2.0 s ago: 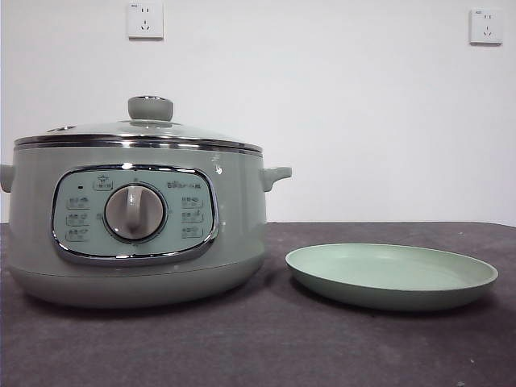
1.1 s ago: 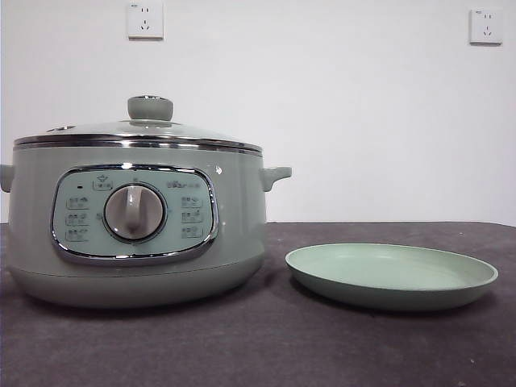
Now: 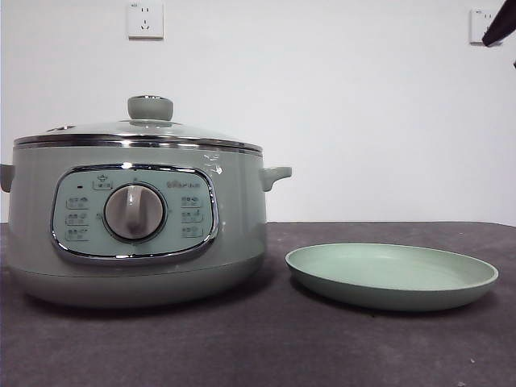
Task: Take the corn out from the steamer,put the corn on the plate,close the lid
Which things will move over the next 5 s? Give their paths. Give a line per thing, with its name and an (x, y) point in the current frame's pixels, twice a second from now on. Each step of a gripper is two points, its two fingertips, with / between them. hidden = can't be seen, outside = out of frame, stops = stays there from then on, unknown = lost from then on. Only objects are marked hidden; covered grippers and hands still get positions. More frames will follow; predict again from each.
glass lid with knob: (140, 133) (140, 133) (140, 133) (140, 133) (128, 100) (90, 2) hidden hidden hidden hidden hidden
yellow corn cob: hidden hidden hidden hidden hidden hidden hidden hidden hidden (164, 145) (236, 73)
left gripper: outside (35, 38)/(70, 1) (111, 69)/(162, 33) (130, 119)/(180, 106) (135, 119)/(173, 114) outside outside outside outside outside outside
right gripper: (485, 44)/(514, 66) (478, 39)/(514, 68) (478, 39)/(514, 68) (478, 39)/(514, 68) (454, 34)/(489, 67) (334, 26)/(369, 72) (212, 73)/(263, 114) (153, 155)/(210, 173) (141, 196)/(174, 198) (151, 165)/(172, 161) (219, 77)/(242, 69)

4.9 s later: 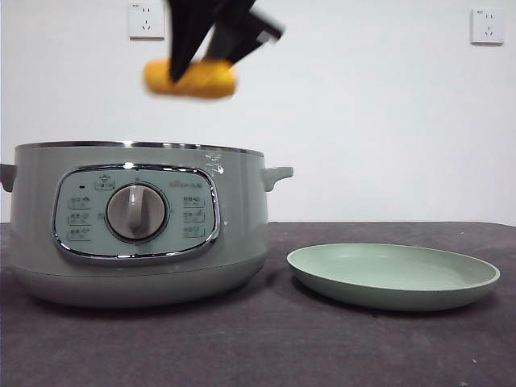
glass lid with knob: hidden (57, 1) (61, 2) (62, 2) (66, 5) (86, 33) (126, 98) (139, 131) stops
yellow corn cob: (190, 78) (350, 63) (419, 138) (400, 209) (386, 263) stops
left gripper: outside outside outside outside outside outside (121, 68)/(162, 73) (134, 115)/(174, 113) (132, 116)/(193, 108) outside outside
right gripper: (174, 81)/(198, 75) (330, 69)/(353, 55) (398, 153)/(415, 133) (381, 220)/(402, 205) (367, 265)/(396, 255) (366, 217)/(408, 215) (387, 113)/(432, 119) (431, 70)/(478, 76) (440, 74)/(486, 79) (440, 11)/(482, 17) outside

